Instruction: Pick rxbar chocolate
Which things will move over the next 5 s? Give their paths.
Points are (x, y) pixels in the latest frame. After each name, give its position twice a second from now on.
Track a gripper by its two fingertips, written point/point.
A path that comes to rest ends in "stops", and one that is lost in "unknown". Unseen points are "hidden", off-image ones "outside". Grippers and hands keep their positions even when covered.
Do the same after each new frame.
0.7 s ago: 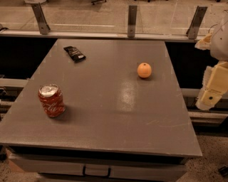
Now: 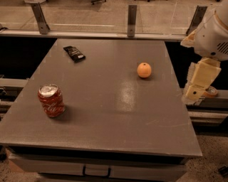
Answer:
robot gripper: (187, 101)/(182, 43) (134, 88)/(130, 35) (103, 79)/(101, 28) (83, 74)/(84, 25) (64, 72)/(68, 24) (54, 70)/(60, 25) (43, 68)/(52, 26) (39, 67)/(50, 29) (48, 65)/(61, 33) (56, 62)/(71, 36) (62, 63)/(76, 40)

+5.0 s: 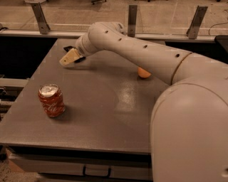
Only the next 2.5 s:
black rxbar chocolate bar: (75, 54) (73, 55) (72, 55) (71, 56) (70, 48) (68, 39)
robot gripper: (62, 63)/(76, 40) (64, 62)/(75, 44) (66, 60)/(73, 49) (67, 59)/(72, 52) (66, 51)/(71, 44) (65, 43)/(70, 36)

